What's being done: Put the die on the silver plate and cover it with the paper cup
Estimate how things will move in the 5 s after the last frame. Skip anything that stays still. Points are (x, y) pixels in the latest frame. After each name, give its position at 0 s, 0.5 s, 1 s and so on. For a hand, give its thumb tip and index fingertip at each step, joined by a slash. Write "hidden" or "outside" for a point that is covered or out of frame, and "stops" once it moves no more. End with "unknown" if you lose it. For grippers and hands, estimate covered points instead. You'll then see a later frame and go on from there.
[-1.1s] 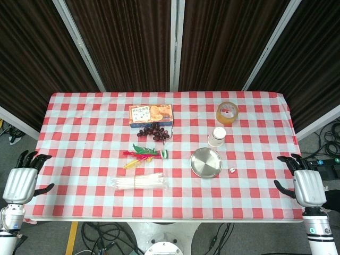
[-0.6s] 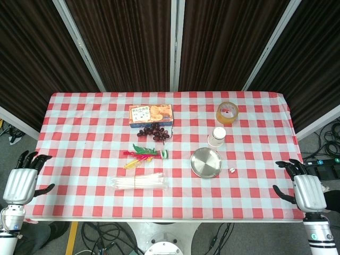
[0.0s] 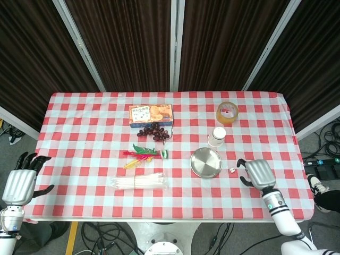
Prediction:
small white die: (232, 170) (232, 170) (227, 168) (207, 162) (200, 162) (200, 162) (200, 162) (200, 162) hidden hidden hidden
white paper cup: (217, 137) (217, 137) (217, 137) (217, 137) (217, 137) (217, 137) (217, 136) (215, 138) (203, 156) (203, 159) (205, 156)
right robot hand: (240, 177)/(238, 166) (234, 174)/(231, 165) (227, 171)/(225, 166) (208, 166)/(204, 157) (206, 164)/(199, 143) (222, 146)/(224, 126) (221, 139)/(225, 122) (212, 140)/(211, 129) (203, 162)/(198, 151) (201, 165)/(195, 154) (205, 160)/(200, 149)

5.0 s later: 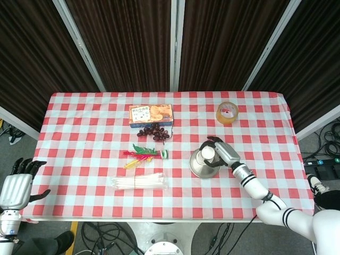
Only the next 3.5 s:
white paper cup: (205, 156) (205, 156) (203, 159) (203, 161) (203, 165) (203, 165) (205, 159) (206, 150)
right robot hand: (205, 160)/(200, 149) (204, 161)/(199, 150) (202, 165)/(196, 154) (202, 167)/(196, 156) (201, 171)/(195, 161) (200, 172)/(194, 161) (202, 165)/(196, 154) (204, 155)/(199, 143)

